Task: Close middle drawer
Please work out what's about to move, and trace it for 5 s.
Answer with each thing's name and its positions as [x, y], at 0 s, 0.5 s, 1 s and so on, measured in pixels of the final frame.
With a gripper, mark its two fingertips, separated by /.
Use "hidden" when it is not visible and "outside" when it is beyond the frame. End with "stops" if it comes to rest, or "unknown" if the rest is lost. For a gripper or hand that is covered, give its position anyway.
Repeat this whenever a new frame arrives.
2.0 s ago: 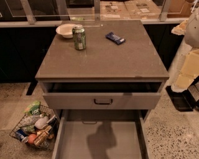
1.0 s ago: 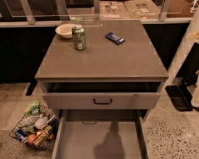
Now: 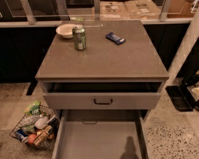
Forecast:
robot gripper: [192, 90]/[198, 95] [193, 110]/[198, 114] [190, 120]/[198, 124] [185, 129]/[195, 135] [175, 146]/[182, 151] [167, 157]/[171, 158] outside outside outside outside outside

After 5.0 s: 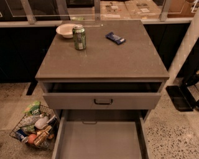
grey drawer with black handle: [101, 136] [101, 136] [101, 136] [101, 135] [101, 134] [101, 132] [102, 130] [102, 127] [102, 125] [102, 123] [102, 118]
robot gripper: outside outside outside outside outside outside [121, 155]/[126, 156] [120, 151]/[125, 150] [120, 148]/[125, 148] [120, 144]/[125, 144] [119, 136]/[124, 137]

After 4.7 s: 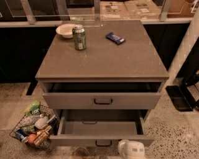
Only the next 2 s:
grey drawer with black handle: [102, 123] [102, 116] [102, 112] [102, 110] [102, 110]
robot gripper: [119, 142]/[124, 143] [119, 134]/[124, 134] [118, 128]/[123, 128] [118, 125]/[123, 125] [118, 125]/[123, 125]

